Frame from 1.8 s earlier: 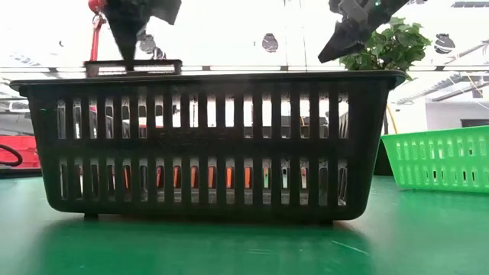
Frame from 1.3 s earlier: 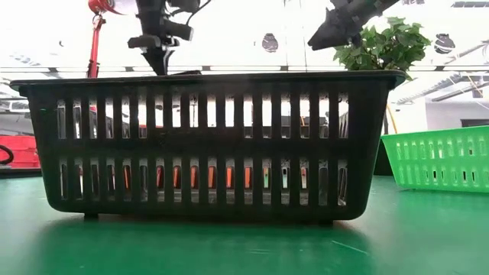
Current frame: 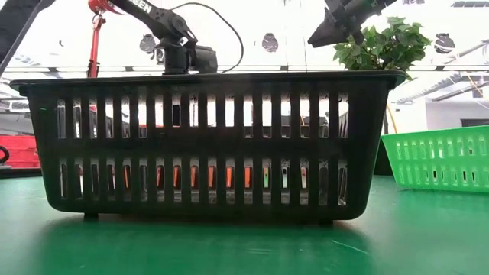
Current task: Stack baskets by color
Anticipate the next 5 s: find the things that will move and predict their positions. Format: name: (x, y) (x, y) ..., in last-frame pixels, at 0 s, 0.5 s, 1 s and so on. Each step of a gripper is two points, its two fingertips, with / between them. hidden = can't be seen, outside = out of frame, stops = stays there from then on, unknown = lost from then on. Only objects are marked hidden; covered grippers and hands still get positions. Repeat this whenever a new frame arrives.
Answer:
black slotted basket: (186, 150) (187, 157) (188, 161) stops
robot's left gripper: (180, 134)/(179, 134) (185, 139)/(185, 139) (187, 140)/(186, 141) (187, 140)/(185, 142) (185, 136)/(183, 137) (195, 111)/(197, 109) (206, 81)/(208, 72) (207, 41)/(211, 22) (205, 39)/(210, 20) (208, 37)/(214, 18) (212, 46)/(216, 31)
robot's right gripper: (310, 42)/(314, 45) (311, 45)/(316, 48) (311, 45)/(316, 48) (311, 43)/(315, 47) (306, 34)/(311, 40) (304, 23)/(309, 31) (314, 12)/(316, 25) (374, 6)/(373, 22) (442, 13)/(431, 34) outside outside

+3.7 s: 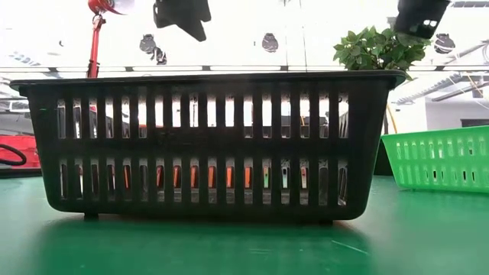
green slotted basket: (448, 159) (447, 159) (447, 160) (446, 160) (435, 153) (398, 115) (358, 97) (319, 87) (280, 77) (268, 104) (257, 131)
robot's left gripper: (203, 39)/(207, 20) (208, 37)/(214, 17) (209, 37)/(213, 18) (213, 51)/(219, 37) (216, 57)/(221, 46) (208, 69)/(212, 60) (193, 89)/(196, 84) (207, 93)/(212, 85) (204, 88)/(207, 82) (205, 69)/(206, 67) (205, 70)/(205, 69)
robot's right gripper: (397, 3)/(393, 20) outside/(466, 50) outside outside outside (439, 77)/(438, 77) (338, 52)/(338, 52) (305, 63)/(305, 63) (291, 74)/(291, 73) (275, 105)/(275, 105) (268, 127)/(268, 127)

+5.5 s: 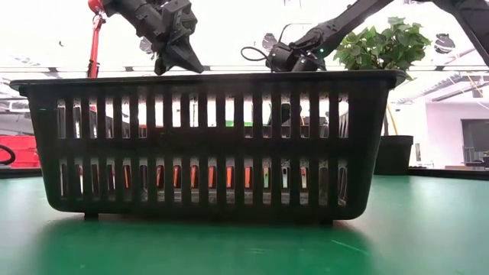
green slotted basket: (256, 141) (256, 147) (255, 154) (255, 160) stops
orange slotted basket: (191, 166) (191, 166) (191, 166) (191, 166) (191, 166) (191, 166) (191, 166) (194, 161) (220, 117) (235, 92) (235, 92)
robot's left gripper: (204, 71)/(204, 70) (202, 72)/(203, 72) (202, 73)/(202, 72) (195, 75)/(196, 73) (178, 62)/(178, 46) (142, 67)/(126, 46) (130, 140)/(100, 134) (145, 145)/(143, 145) (193, 106)/(191, 106) (217, 79)/(216, 79) (213, 82)/(212, 82)
robot's right gripper: (270, 130)/(270, 130) (272, 139)/(272, 138) (271, 140)/(271, 139) (268, 133)/(268, 131) (280, 93)/(282, 93) (297, 72)/(299, 75) (311, 62)/(311, 67) (314, 55)/(314, 61) (296, 29)/(293, 37) (276, 49)/(273, 56) (265, 66)/(262, 71)

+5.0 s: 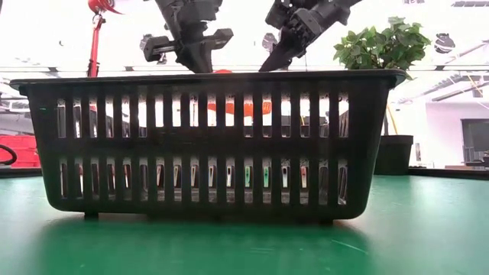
orange slotted basket: (235, 92) (240, 93) (256, 95) (259, 97) (267, 100) (293, 104) (320, 107) (327, 115) (326, 148) (325, 160) (325, 160)
robot's left gripper: (213, 82)/(212, 82) (222, 79)/(220, 80) (241, 67)/(235, 71) (243, 65)/(236, 71) (231, 76)/(230, 78) (215, 87)/(224, 82) (213, 87)/(227, 80) (215, 85)/(229, 77) (215, 85)/(229, 77) (214, 85)/(229, 76) (208, 71)/(217, 49)
robot's right gripper: (265, 66)/(262, 71) (263, 85)/(263, 86) (273, 90)/(273, 90) (273, 91)/(273, 91) (285, 89)/(285, 89) (313, 92)/(313, 92) (330, 98)/(330, 98) (330, 105)/(330, 105) (331, 127)/(331, 127) (329, 131)/(328, 128) (319, 102)/(323, 101)

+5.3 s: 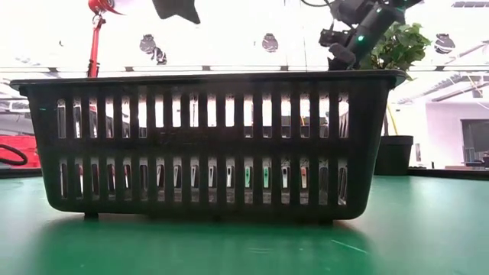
black slotted basket: (208, 145) (208, 145) (208, 145) (236, 135) (243, 102) (222, 85) (199, 99) (190, 119) (189, 140) (188, 150) (187, 154)
robot's left gripper: (199, 25)/outside outside (208, 82)/(178, 16) (178, 134)/(175, 130) (218, 82)/(218, 81) (217, 75)/(216, 75) (193, 94)/(193, 94) (184, 124)/(184, 124) (184, 143)/(183, 143) (186, 149)/(185, 150) (187, 126)/(187, 130)
robot's right gripper: (320, 88)/(324, 89) (329, 74)/(332, 75) (332, 74)/(333, 75) (332, 74)/(333, 74) (331, 73)/(332, 73) (331, 73)/(333, 74) (330, 72)/(333, 74) (325, 67)/(327, 68) (319, 60)/(320, 60) (316, 54)/(316, 54) (307, 38)/(307, 38)

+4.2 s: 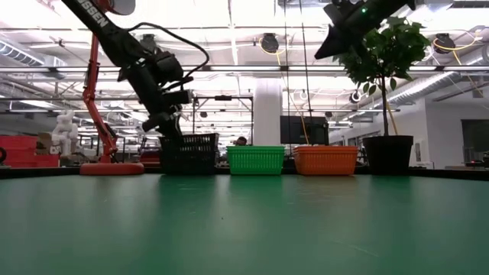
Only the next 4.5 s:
black slotted basket: (189, 148) (188, 152) (187, 156) stops
robot's left gripper: (186, 145)/(186, 145) (186, 146)/(185, 149) (187, 106)/(189, 109) (184, 50)/(189, 43) (183, 6)/(183, 4) (184, 28)/(184, 28) (176, 56)/(176, 56) (175, 58)/(175, 58) (173, 50)/(173, 50) (167, 41)/(166, 41)
robot's right gripper: (317, 56)/(317, 56) (312, 48)/(312, 48) (309, 25)/(309, 25) outside (342, 2)/(342, 2) (355, 39)/(355, 39) (365, 70)/(365, 70) (377, 61)/(377, 61) (389, 32)/(389, 32) (389, 65)/(389, 65)

